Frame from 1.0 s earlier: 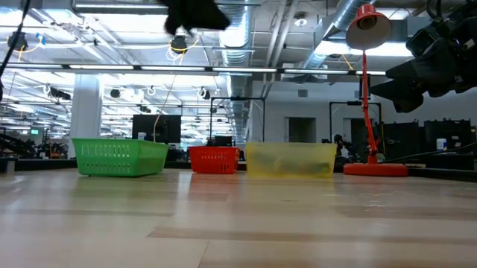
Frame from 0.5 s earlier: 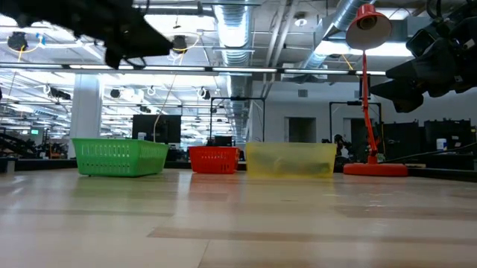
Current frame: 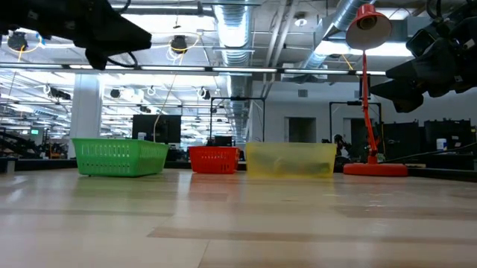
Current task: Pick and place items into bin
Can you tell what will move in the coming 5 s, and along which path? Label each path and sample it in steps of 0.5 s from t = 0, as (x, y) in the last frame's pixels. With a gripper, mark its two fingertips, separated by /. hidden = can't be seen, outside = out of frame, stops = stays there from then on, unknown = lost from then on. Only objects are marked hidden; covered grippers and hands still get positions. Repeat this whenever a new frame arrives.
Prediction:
robot's left gripper: (152, 43)/(152, 38) outside (170, 10)/(168, 4) (139, 21)/(136, 16) (130, 63)/(128, 59) (129, 77)/(129, 74) stops

